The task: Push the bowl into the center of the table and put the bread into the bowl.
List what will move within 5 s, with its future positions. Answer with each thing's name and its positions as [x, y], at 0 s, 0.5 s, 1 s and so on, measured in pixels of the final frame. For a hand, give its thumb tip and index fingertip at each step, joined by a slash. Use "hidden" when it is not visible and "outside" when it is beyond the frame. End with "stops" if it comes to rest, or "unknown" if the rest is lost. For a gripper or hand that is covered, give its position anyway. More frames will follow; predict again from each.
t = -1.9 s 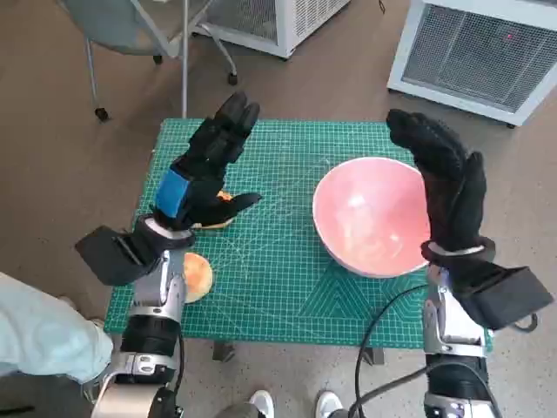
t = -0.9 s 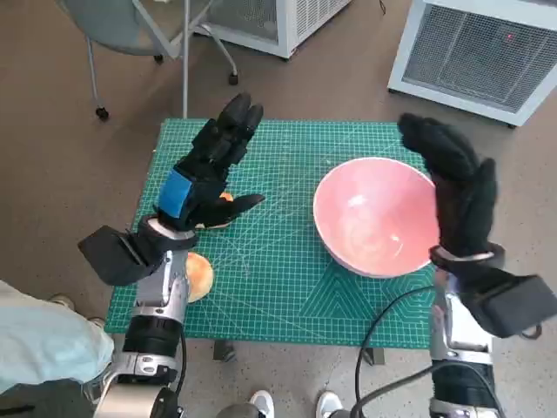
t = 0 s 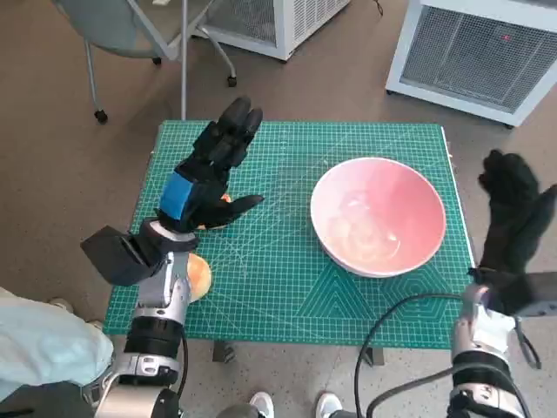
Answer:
pink bowl: [379, 217] [379, 217] [362, 214] [345, 212] [324, 211] [309, 210] stops
hand on the left: [263, 199]/[259, 110] [259, 195]/[257, 108] [256, 194]/[252, 106] [252, 192]/[246, 104] [245, 196]/[237, 108] [240, 198]/[231, 110] [243, 198]/[234, 109] [251, 199]/[246, 109] [260, 200]/[258, 108] [266, 201]/[267, 108] [259, 204]/[262, 109]
hand on the right: [555, 186]/[496, 152] [517, 185]/[479, 166] [496, 179]/[455, 161] [474, 172]/[432, 155] [454, 163]/[412, 147] [439, 155]/[396, 141] [441, 152]/[392, 134] [455, 151]/[392, 122] [470, 150]/[392, 111] [478, 149]/[392, 104] [468, 148]/[384, 105]

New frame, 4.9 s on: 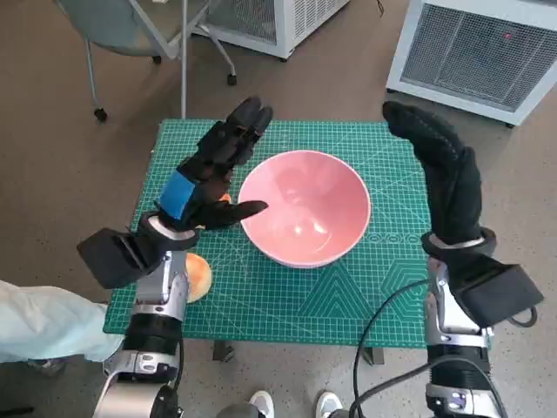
long ridged bread: [201, 210] [201, 210] [201, 210] [201, 210] [201, 210] [201, 210] hidden [214, 148] [272, 167] [296, 209] [309, 216]
hand on the left: [267, 206]/[270, 109] [225, 199]/[230, 109] [203, 209]/[215, 135] [205, 215]/[218, 155] [213, 219]/[225, 174] [214, 220]/[226, 183] [205, 206]/[222, 169] [209, 168]/[246, 128] [264, 186]/[312, 151] [286, 228]/[333, 200] [285, 233]/[335, 191]
hand on the right: [469, 148]/[386, 104] [461, 146]/[379, 105] [452, 145]/[368, 107] [449, 145]/[366, 108] [448, 146]/[364, 108] [449, 147]/[365, 109] [452, 149]/[367, 110] [452, 149]/[366, 110] [452, 151]/[366, 111] [459, 153]/[373, 112] [462, 155]/[376, 113]

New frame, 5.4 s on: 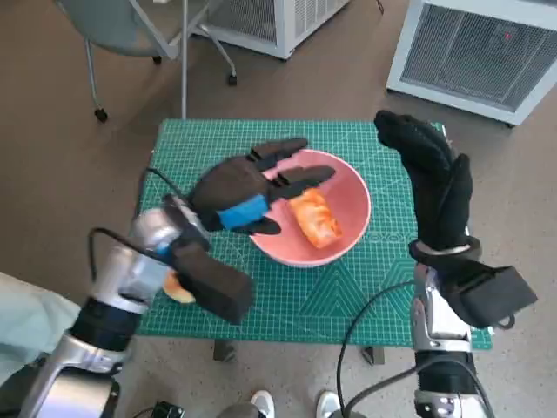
round bread bun: [186, 278] [186, 278] [186, 278] [186, 278] [186, 278] [183, 280] [180, 236] [198, 192] [260, 182] [310, 203] [310, 213]
hand on the left: [279, 230]/[333, 172] [231, 238]/[278, 164] [185, 265]/[233, 194] [173, 293]/[220, 230] [176, 299]/[223, 257] [178, 296]/[215, 273] [183, 257]/[211, 229] [204, 219]/[230, 185] [261, 208]/[292, 178] [303, 222]/[341, 203] [301, 228]/[339, 214]
hand on the right: [464, 156]/[379, 114] [460, 156]/[374, 114] [452, 157]/[367, 117] [445, 157]/[362, 121] [442, 155]/[359, 119] [444, 156]/[357, 120] [446, 157]/[359, 122] [450, 158]/[362, 122] [457, 161]/[369, 123] [465, 165]/[376, 125] [469, 166]/[380, 125]

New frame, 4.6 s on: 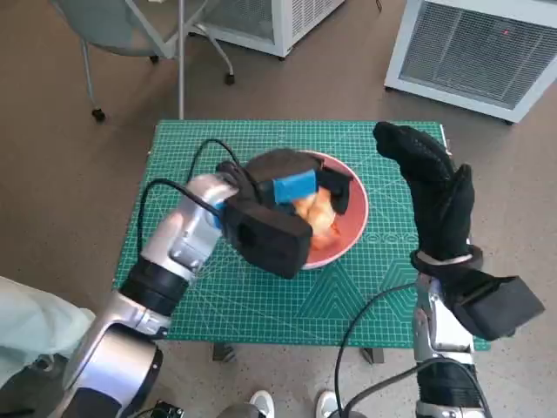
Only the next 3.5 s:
long ridged bread: [317, 215] [317, 215] [314, 216] [305, 223] stops
round bread bun: [312, 210] [310, 213] [308, 218] [280, 232] stops
hand on the left: [302, 226]/[342, 211] [300, 228]/[338, 214] [304, 226]/[352, 183] [292, 206]/[335, 123] [281, 187]/[304, 77] [276, 182]/[288, 78] [270, 177]/[271, 79] [269, 183]/[265, 87]
hand on the right: [466, 165]/[377, 125] [470, 166]/[380, 125] [469, 165]/[380, 125] [468, 164]/[380, 125] [476, 157]/[386, 116] [472, 150]/[384, 109] [469, 144]/[381, 102] [465, 145]/[380, 105]

